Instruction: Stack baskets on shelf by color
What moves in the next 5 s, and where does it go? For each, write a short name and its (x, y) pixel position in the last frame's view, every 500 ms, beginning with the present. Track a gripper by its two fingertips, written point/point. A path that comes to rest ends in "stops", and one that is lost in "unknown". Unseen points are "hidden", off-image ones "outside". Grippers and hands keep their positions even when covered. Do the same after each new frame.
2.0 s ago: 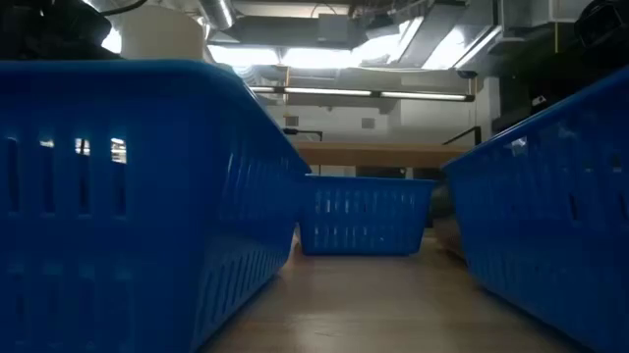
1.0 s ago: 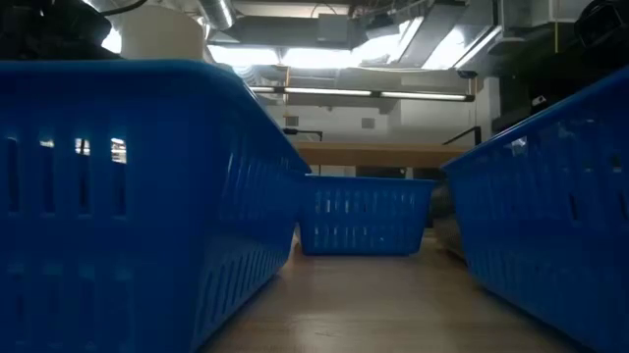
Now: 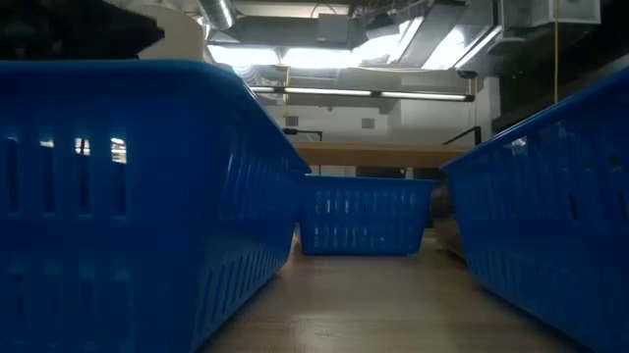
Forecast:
red plastic basket: hidden hidden hidden hidden hidden (526, 89) (429, 56) (413, 87) (417, 108) (422, 125) (422, 126)
robot's left gripper: (162, 24)/(155, 16) (172, 8)/(169, 2) (197, 17)/(196, 15) (197, 13)/(196, 10) (197, 13)/(196, 10) (197, 13)/(196, 10) (197, 19)/(196, 17) (196, 30)/(195, 27) stops
robot's right gripper: outside outside/(616, 15) outside outside outside (520, 86)/(520, 86) (408, 54)/(408, 54) (409, 98)/(409, 98) (406, 97)/(406, 97) (422, 133)/(422, 133) (421, 137)/(420, 137)

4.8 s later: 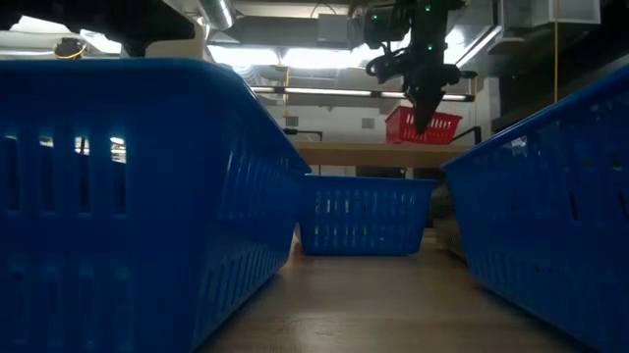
robot's right gripper: (422, 137)/(422, 137) (416, 127)/(415, 127) (425, 56)/(427, 66) outside outside outside outside outside outside outside outside

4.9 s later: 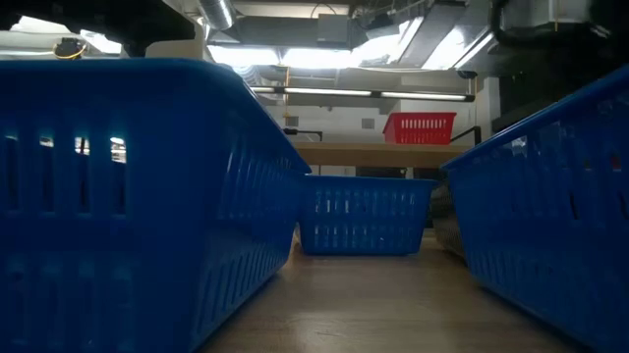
red plastic basket: hidden (516, 35) (363, 18) (406, 80) (422, 100) (421, 113) (421, 126) stops
robot's left gripper: (196, 31)/(195, 26) (194, 44)/(193, 40) (193, 46)/(192, 42) (193, 48)/(192, 44) (193, 48)/(192, 44) (193, 48)/(192, 44) (193, 48)/(192, 44) (193, 21)/(190, 14) (202, 43)/(199, 36) (206, 32)/(203, 25) (206, 32)/(204, 24)
robot's right gripper: outside (490, 16)/(490, 16) (327, 8)/(327, 8) (402, 84)/(402, 84) (419, 105)/(419, 105) (420, 106)/(419, 107) (412, 86)/(413, 92) (451, 45)/(444, 63) (515, 185)/(503, 190) (494, 220)/(489, 212) (528, 170)/(512, 172)

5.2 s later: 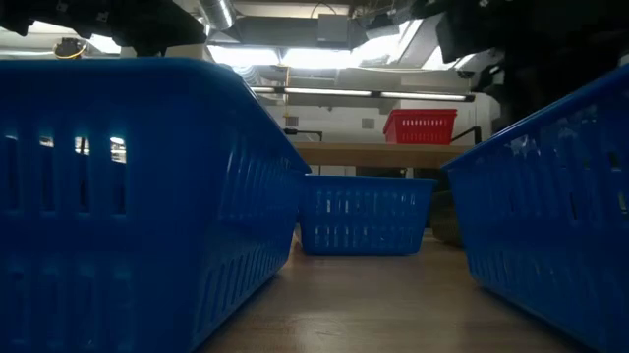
black plastic basket: (475, 215) (475, 213) (442, 107) (368, 49) (348, 100) (350, 123) stops
robot's left gripper: (206, 32)/(204, 25) (206, 33)/(204, 26) (206, 33)/(204, 26) (206, 33)/(204, 26) (206, 33)/(204, 26) (206, 33)/(204, 26) (206, 33)/(204, 26) (124, 71)/(115, 64) (2, 153)/outside (22, 206)/(4, 208) (121, 64)/(121, 64)
robot's right gripper: (549, 174)/(532, 173) (572, 229)/(559, 224) (468, 86)/(467, 86) (349, 34)/(349, 34) (355, 106)/(355, 106) (359, 127)/(359, 127) (358, 108)/(359, 109) (402, 54)/(399, 60) (448, 101)/(444, 105) (462, 104)/(457, 109) (500, 89)/(491, 95)

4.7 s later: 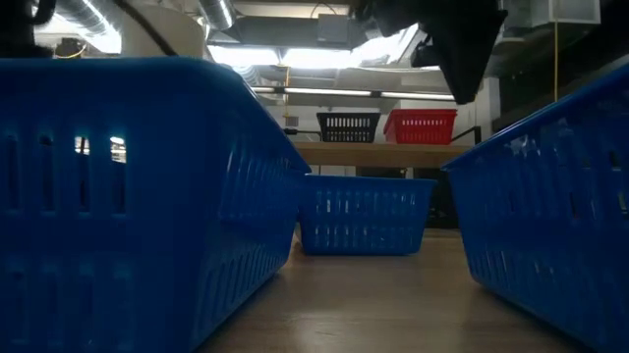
black plastic basket: hidden (214, 10) (267, 42) (320, 74) (342, 99) (344, 120) (344, 124) (350, 124) (355, 124) stops
robot's left gripper: (6, 212)/(2, 213) outside (332, 43)/(332, 43) (345, 83)/(345, 83) (344, 94)/(344, 94) (345, 79)/(346, 79) (298, 107)/(299, 109) (314, 126)/(315, 128) (317, 119)/(317, 121) (313, 129)/(313, 131) (324, 121)/(325, 123)
robot's right gripper: (474, 99)/(468, 105) (546, 77)/(537, 83) outside outside outside outside outside outside outside stops

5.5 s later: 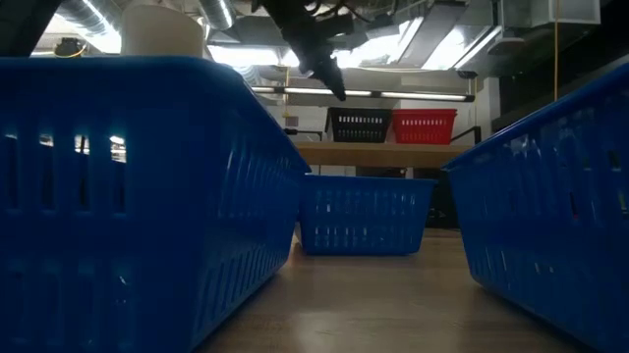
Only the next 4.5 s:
robot's left gripper: (347, 96)/(347, 97) (336, 106)/(335, 108) (336, 103)/(336, 105) (345, 88)/(345, 90) (340, 100)/(340, 101) (342, 99)/(342, 100) (336, 108)/(336, 109) (340, 104)/(340, 105) (306, 116)/(305, 118) (320, 112)/(320, 113)

